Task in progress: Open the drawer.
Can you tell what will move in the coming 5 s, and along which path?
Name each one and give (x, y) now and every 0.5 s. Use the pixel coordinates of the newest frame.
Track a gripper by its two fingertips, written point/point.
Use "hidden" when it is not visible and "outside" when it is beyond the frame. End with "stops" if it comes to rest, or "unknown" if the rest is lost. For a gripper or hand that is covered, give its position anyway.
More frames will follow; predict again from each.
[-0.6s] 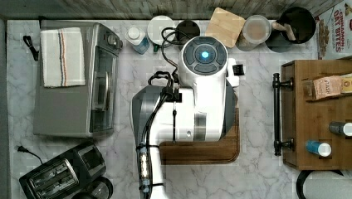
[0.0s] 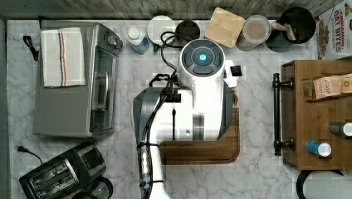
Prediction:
gripper: (208, 100)/(185, 84) (214, 96)/(189, 90) (238, 99)/(212, 96) (265, 101)/(239, 99) (277, 101)/(251, 100) (288, 104)/(262, 104) (297, 109)/(272, 108) (289, 111)/(264, 111) (290, 109)/(265, 108) (288, 111)/(264, 109) (282, 112)/(259, 111)

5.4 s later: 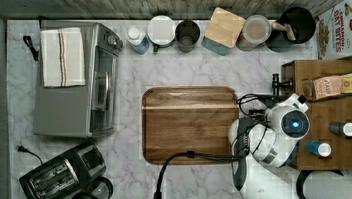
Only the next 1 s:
wooden drawer with black handle: (315, 114) (305, 114) (287, 115)
gripper: (280, 114)/(258, 112) (270, 114)/(248, 113) (251, 116)/(230, 115)

